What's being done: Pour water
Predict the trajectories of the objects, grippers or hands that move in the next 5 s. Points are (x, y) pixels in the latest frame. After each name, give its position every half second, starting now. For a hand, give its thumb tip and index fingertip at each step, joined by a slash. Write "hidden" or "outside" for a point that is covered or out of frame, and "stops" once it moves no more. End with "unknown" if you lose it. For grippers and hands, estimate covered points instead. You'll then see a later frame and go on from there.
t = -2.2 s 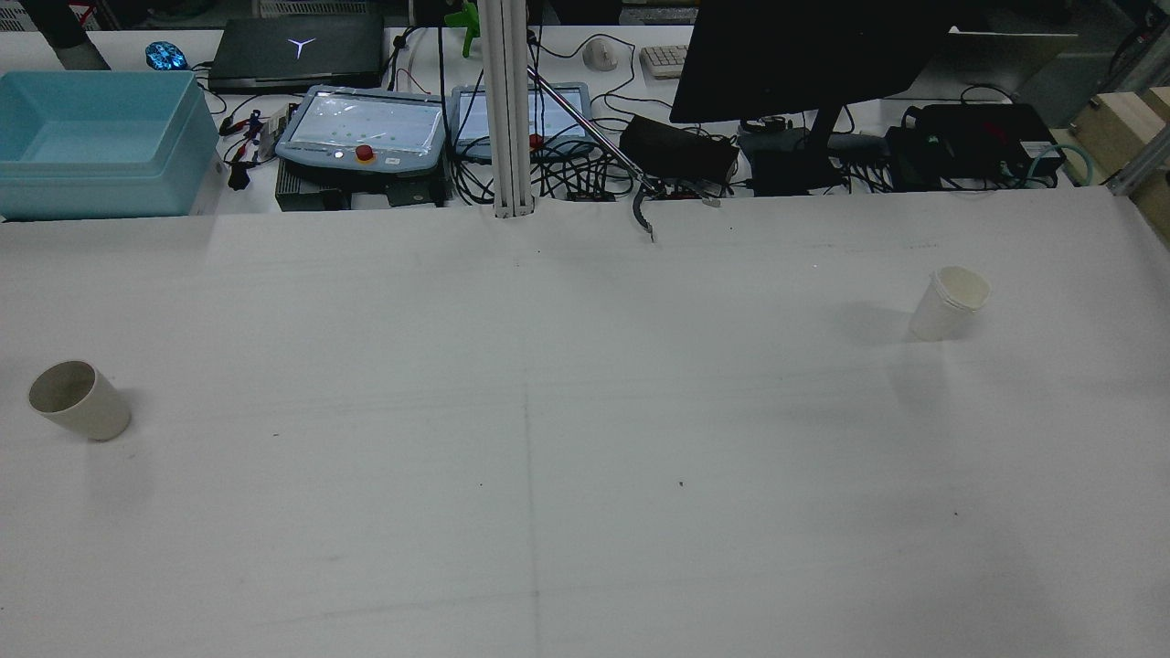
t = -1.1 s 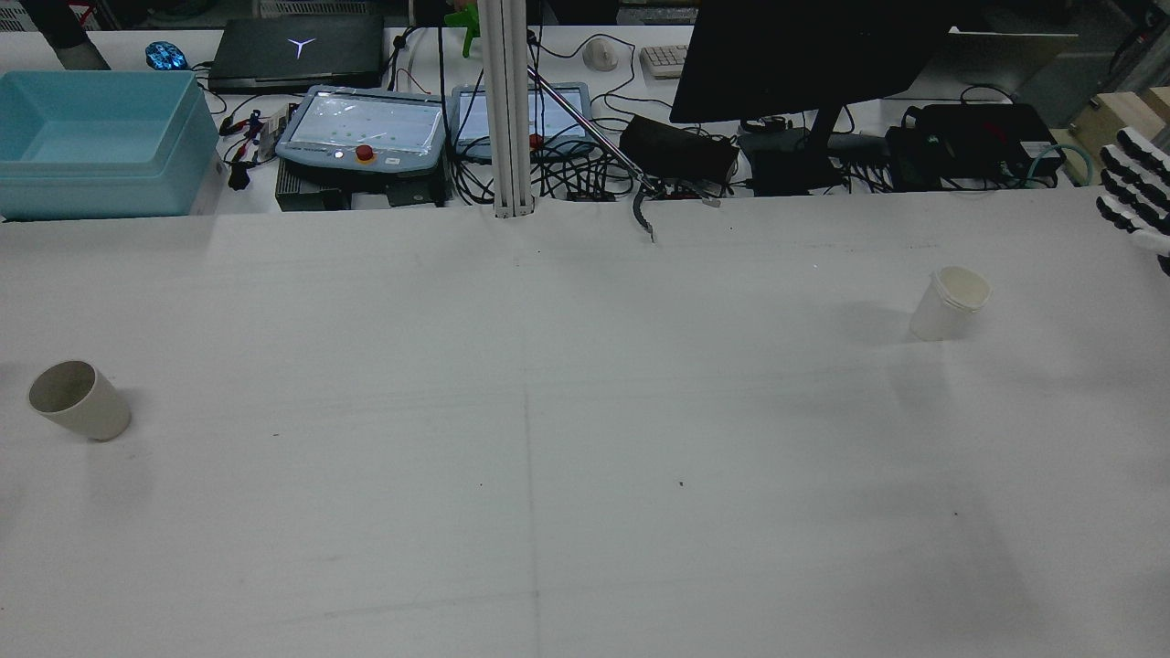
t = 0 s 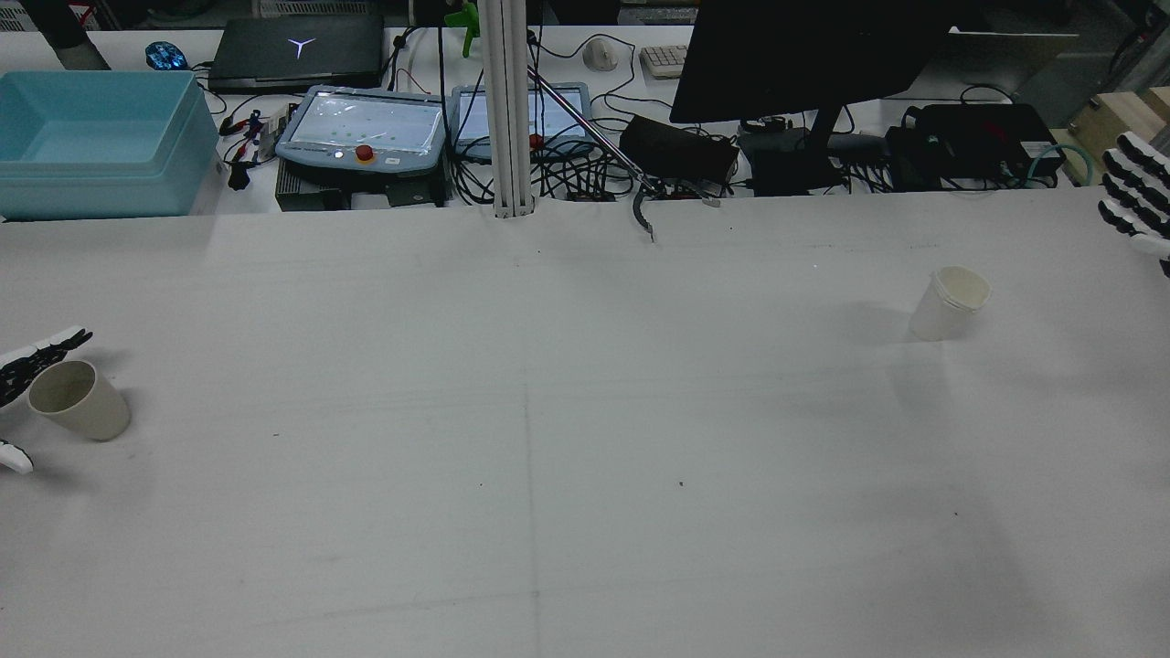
beige cup: (80, 400) (82, 399) (83, 400) (93, 390) (126, 342) (170, 301) (167, 297) (165, 293) (161, 293) (157, 303) (241, 318)
white paper cup: (949, 303) (949, 303) (949, 303) (949, 303) (949, 303) (949, 303) (947, 303) (945, 302) (941, 300) (933, 296) (935, 227)
left robot hand: (29, 470)/(84, 331) (68, 468)/(114, 344) (104, 466)/(124, 367) (130, 444)/(126, 361) (172, 376)/(158, 311) (219, 331)/(205, 270) (217, 327)/(203, 266) (214, 324)/(201, 262) (211, 324)/(198, 262) (206, 334)/(192, 272) (287, 351)/(276, 289)
right robot hand: (1132, 239)/(1121, 135) (1146, 243)/(1131, 139) (1163, 248)/(1147, 142) (1168, 246)/(1164, 141) (1168, 265)/(1151, 170) (1081, 304)/(1076, 227) (1032, 313)/(1023, 239) (982, 322)/(969, 251) (942, 326)/(924, 258) (928, 315)/(896, 254) (926, 249)/(890, 178)

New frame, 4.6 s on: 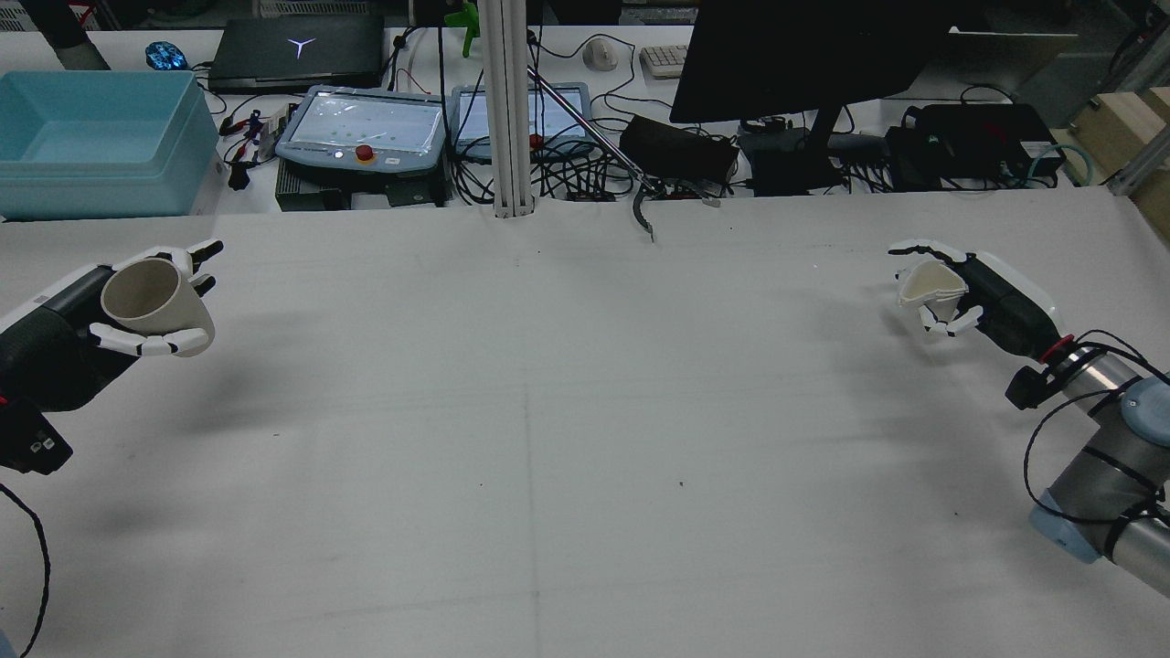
beige cup: (155, 305) (275, 323) (450, 322) (585, 344) (619, 332) (615, 305) (545, 309) (374, 298) (250, 319) (127, 340) (9, 361)
white paper cup: (931, 294) (937, 201) (919, 55) (773, 37) (674, 151) (670, 236) (719, 157) (930, 50) (985, 120) (1038, 194) (1087, 266)
left robot hand: (205, 336)/(190, 274) (319, 357)/(310, 295) (489, 360)/(481, 294) (617, 386)/(611, 315) (654, 373)/(644, 299) (651, 345)/(631, 267) (582, 344)/(573, 273) (416, 331)/(411, 267) (290, 350)/(283, 288) (165, 370)/(155, 309) (43, 391)/(33, 330)
right robot hand: (923, 313)/(888, 252) (926, 224)/(890, 149) (904, 86)/(855, 20) (765, 69)/(716, 34) (665, 189)/(619, 147) (665, 262)/(608, 241) (710, 194)/(642, 138) (905, 79)/(884, 28) (963, 138)/(940, 83) (1019, 201)/(993, 141) (1073, 262)/(1044, 197)

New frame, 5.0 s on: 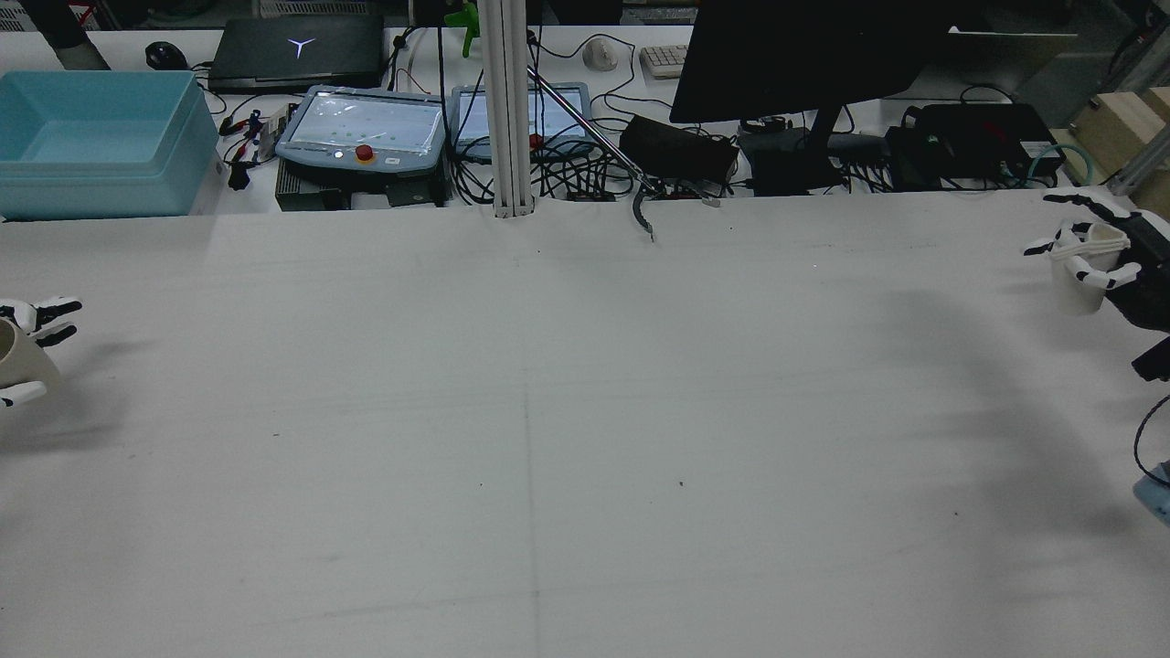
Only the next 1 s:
beige cup: (9, 360) (5, 391) (1, 421)
white paper cup: (1088, 265) (1071, 287) (1054, 309)
left robot hand: (44, 389)/(33, 329) (24, 431)/(28, 360) (5, 473)/(23, 392)
right robot hand: (1073, 261)/(1044, 197) (1070, 273)/(1058, 200) (1067, 286)/(1071, 202)

